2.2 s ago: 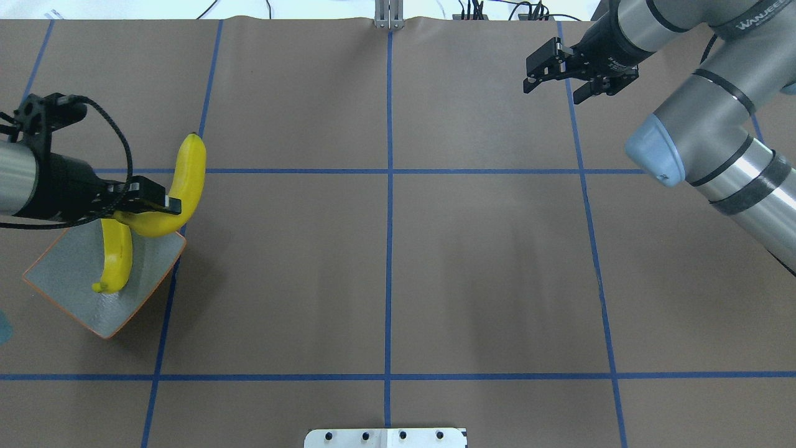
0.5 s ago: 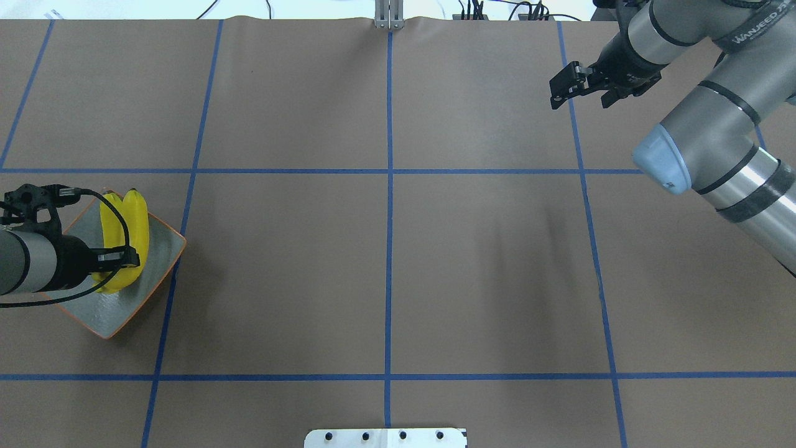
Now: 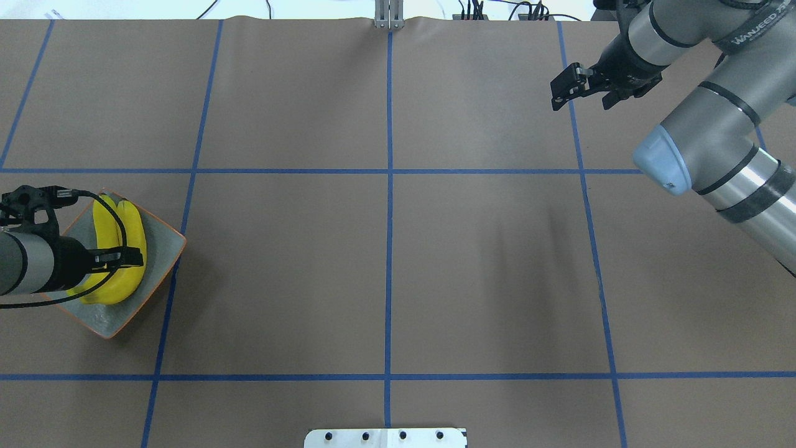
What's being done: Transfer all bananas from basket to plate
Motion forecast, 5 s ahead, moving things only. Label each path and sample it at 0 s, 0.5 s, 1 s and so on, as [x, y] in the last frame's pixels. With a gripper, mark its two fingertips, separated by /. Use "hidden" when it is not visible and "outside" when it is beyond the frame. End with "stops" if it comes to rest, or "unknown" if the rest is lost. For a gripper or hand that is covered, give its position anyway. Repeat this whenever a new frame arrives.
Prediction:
robot's left gripper: [92, 262]/[141, 255] [100, 243]/[150, 239] [86, 205]/[142, 211] [96, 194]/[152, 201] [108, 189]/[163, 196] [117, 184]/[171, 191] [119, 184]/[173, 190] stops
robot's right gripper: [565, 108]/[611, 106] [609, 119]/[654, 111] [729, 135]/[775, 118] outside outside outside outside outside outside outside outside

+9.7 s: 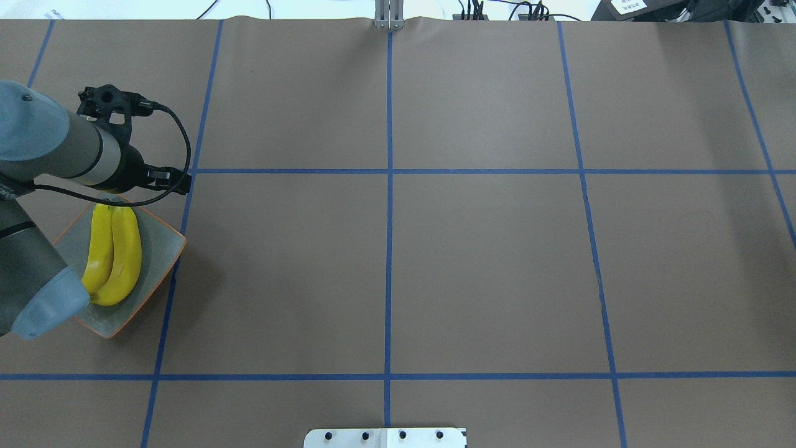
greenish-yellow banana: hidden [733, 116] [649, 125] [535, 140] [482, 156] [445, 172] [439, 178] [441, 178] stops
robot's left gripper: [132, 182]/[183, 189] [154, 172]/[204, 179] [237, 160]/[283, 162] [307, 165]/[350, 157] [361, 160]/[402, 144] [400, 166]/[443, 150] [405, 180]/[448, 165] [412, 198]/[455, 185] [422, 201]/[466, 188] [434, 199]/[459, 192] [439, 198]/[457, 192]
robot's right gripper: outside [742, 71]/[761, 72] [609, 76]/[628, 79] [523, 95]/[541, 101] [470, 112]/[489, 119] [438, 124]/[457, 132] [435, 126]/[455, 134] [436, 126]/[456, 134] [437, 126]/[456, 135] [442, 129]/[461, 138] [438, 130]/[464, 142]

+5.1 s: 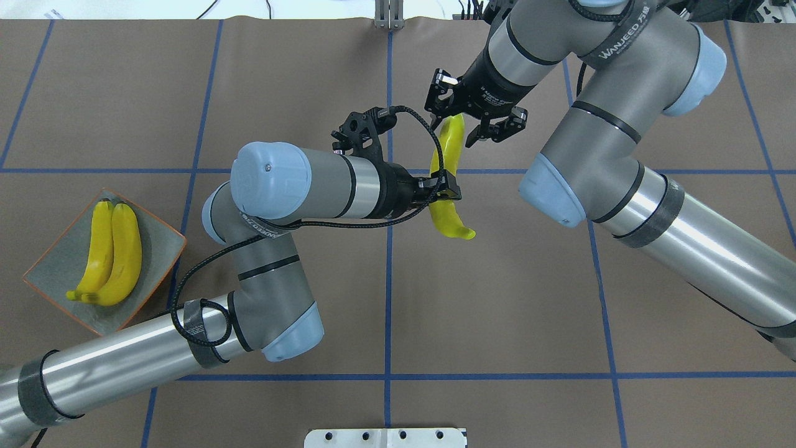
greenish-yellow banana: [445, 180] [443, 177] [402, 169] [311, 158] [224, 171] [117, 212] [61, 229] [68, 235] [76, 242] stops
robot's left gripper: [439, 198]/[457, 192] [436, 198]/[455, 193] [413, 184]/[430, 178] [291, 182]/[306, 175] [177, 215]/[193, 206] [105, 239]/[122, 230] [56, 253]/[73, 246] [66, 249]/[83, 242] [62, 251]/[80, 244] [35, 262]/[74, 247] [41, 226]/[78, 210]
robot's right gripper: [435, 129]/[467, 143] [429, 115]/[479, 139] [472, 98]/[523, 125] [537, 100]/[586, 121] [549, 102]/[598, 121] [550, 104]/[598, 123] [550, 104]/[599, 123] [550, 104]/[599, 123] [550, 105]/[599, 123] [551, 106]/[600, 123] [585, 107]/[633, 120]

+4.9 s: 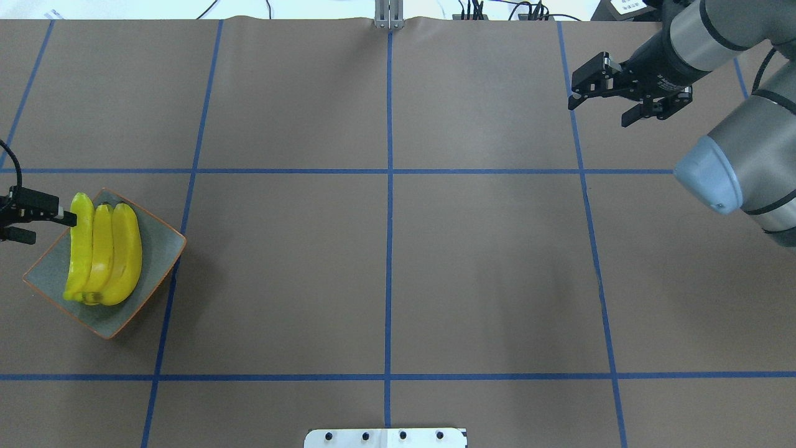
robot's left gripper: [38, 236]/[76, 220] [73, 161]/[112, 140] [92, 139]/[132, 118] [106, 135]/[147, 116] [123, 137]/[164, 120] [126, 137]/[167, 120] [130, 140]/[172, 123] [132, 142]/[174, 126] [134, 145]/[175, 129] stops
robot's right gripper: [575, 106]/[623, 121] [705, 122]/[755, 125] outside outside outside outside outside outside outside outside outside

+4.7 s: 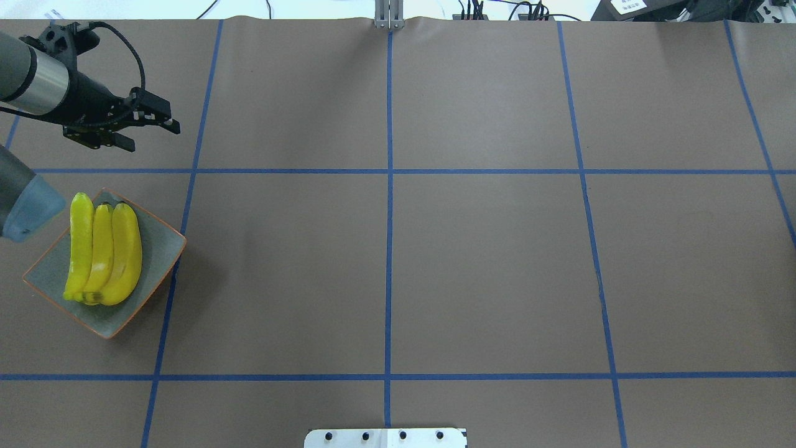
robot's left gripper: [136, 146]/[178, 130] [136, 147]/[178, 131] [137, 149]/[179, 133] [139, 152]/[180, 136] [141, 154]/[182, 139] [141, 154]/[183, 139] [142, 154]/[183, 140] [142, 154]/[183, 140] [144, 156]/[185, 141] [169, 154]/[210, 140] [218, 158]/[259, 148]
robot's right gripper: outside outside outside outside outside outside outside outside outside [791, 92]/outside [621, 88]/[642, 94]

